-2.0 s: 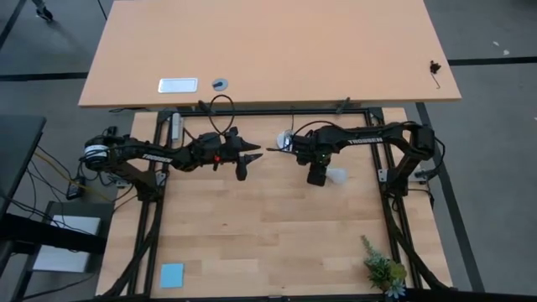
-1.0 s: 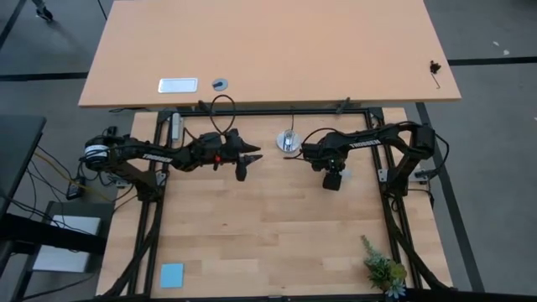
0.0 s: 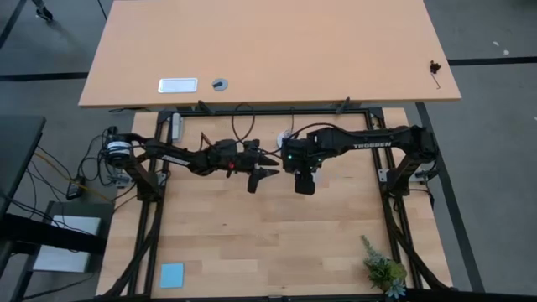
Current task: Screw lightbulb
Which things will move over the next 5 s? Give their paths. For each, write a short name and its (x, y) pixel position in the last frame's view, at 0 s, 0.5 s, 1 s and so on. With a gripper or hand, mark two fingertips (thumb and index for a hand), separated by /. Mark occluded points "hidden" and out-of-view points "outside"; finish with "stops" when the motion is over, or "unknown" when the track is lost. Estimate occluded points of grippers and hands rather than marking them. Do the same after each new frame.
white light bulb: (311, 174) (306, 176) (306, 176) (306, 176) (293, 184) (295, 186) (297, 188) (299, 190) (300, 191) stops
robot's left gripper: (279, 164)/(279, 171) (284, 167)/(284, 179) (293, 170)/(293, 181) (293, 171)/(293, 180) (293, 173)/(293, 176) (293, 173)/(293, 176) (292, 172)/(292, 175) (292, 165)/(292, 168) stops
robot's right gripper: (297, 181)/(298, 171) (293, 183)/(294, 172) (294, 183)/(294, 173) (294, 183)/(294, 173) (294, 185)/(294, 175) (304, 186)/(304, 181) (312, 197)/(312, 196) (309, 193)/(309, 186) (301, 200)/(303, 184) stops

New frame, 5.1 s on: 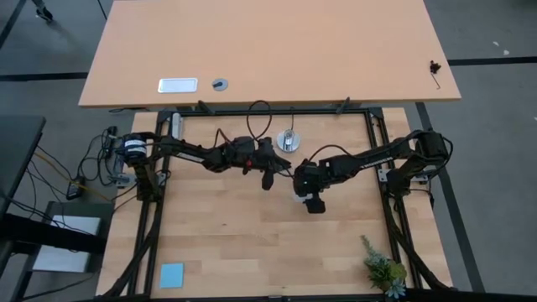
white light bulb: (302, 193) (302, 193) (294, 189) (279, 158) (275, 132) (288, 123) (294, 120) (292, 122) (289, 125) stops
robot's left gripper: (291, 163)/(291, 166) (288, 154)/(289, 157) (285, 147)/(286, 150) (269, 112)/(269, 115) (256, 104)/(257, 108) (257, 105)/(258, 108) (254, 119)/(254, 120) (263, 130)/(263, 132) (266, 137)/(266, 142) stops
robot's right gripper: (303, 204)/(300, 187) (302, 204)/(299, 188) (299, 201)/(297, 187) (277, 164)/(278, 151) (272, 137)/(276, 126) (287, 129)/(293, 121) (291, 125)/(298, 118) (288, 131)/(293, 121) (282, 136)/(288, 126) (282, 132)/(288, 125) (283, 131)/(290, 124)

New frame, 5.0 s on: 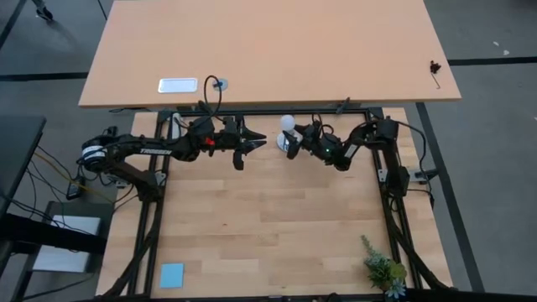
white light bulb: (288, 125) (270, 128) (271, 127) stops
round silver lamp base with socket: (288, 141) (274, 142) stops
robot's left gripper: (266, 136)/(266, 141) (266, 137)/(266, 142) (265, 139)/(265, 144) (265, 139)/(265, 144) (265, 139)/(265, 144) (265, 139)/(265, 144) (262, 130)/(262, 133) (260, 128)/(260, 129) (246, 127)/(246, 128) stops
robot's right gripper: (283, 131)/(290, 124) (267, 135)/(273, 128) (270, 137)/(276, 129) (269, 137)/(275, 130) (270, 139)/(278, 130) (273, 139)/(281, 127) (275, 125)/(282, 114) (265, 107)/(267, 104) (265, 112)/(265, 111) (269, 118)/(269, 117) (273, 121)/(273, 120)

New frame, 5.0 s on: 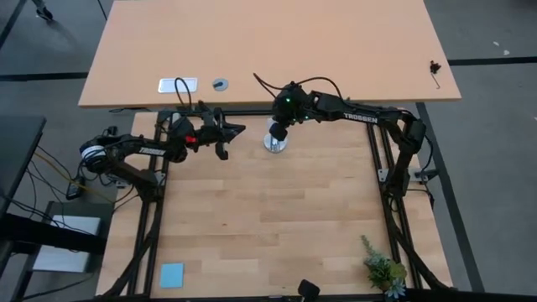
robot's right gripper: (273, 121)/(273, 120) (275, 129)/(275, 128) (278, 125)/(279, 124) (282, 118)/(282, 117) (278, 120)/(278, 119) (277, 118)/(277, 117) (274, 117)/(278, 110) (271, 124)/(276, 111) (271, 124)/(275, 111) (273, 127)/(276, 115) (273, 123)/(281, 116)

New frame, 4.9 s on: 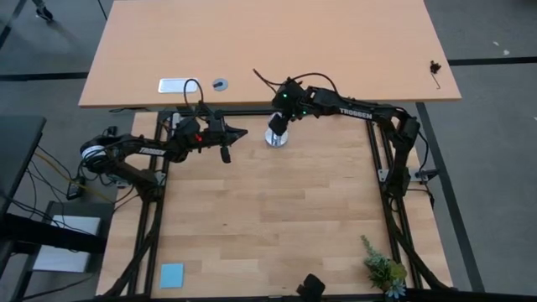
human hand: outside (304, 299)/(314, 290) (308, 292)/(315, 283) (313, 300)/(322, 294) (309, 300)/(318, 294) (307, 293)/(315, 282) (307, 291)/(315, 281) (310, 294)/(320, 286) (310, 299)/(320, 290) (310, 294)/(318, 285) (311, 290)/(318, 282)

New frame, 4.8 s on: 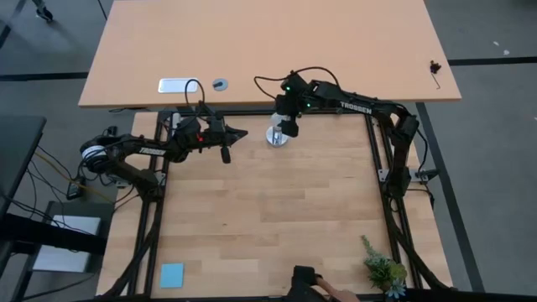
human hand: (311, 288)/(318, 279) (310, 294)/(318, 286) (309, 300)/(317, 293) (307, 299)/(317, 292) (306, 297)/(318, 289) (305, 300)/(315, 293) (300, 297)/(310, 287) (303, 294)/(313, 284) (306, 297)/(316, 290) (303, 299)/(314, 292) (298, 295)/(309, 284)

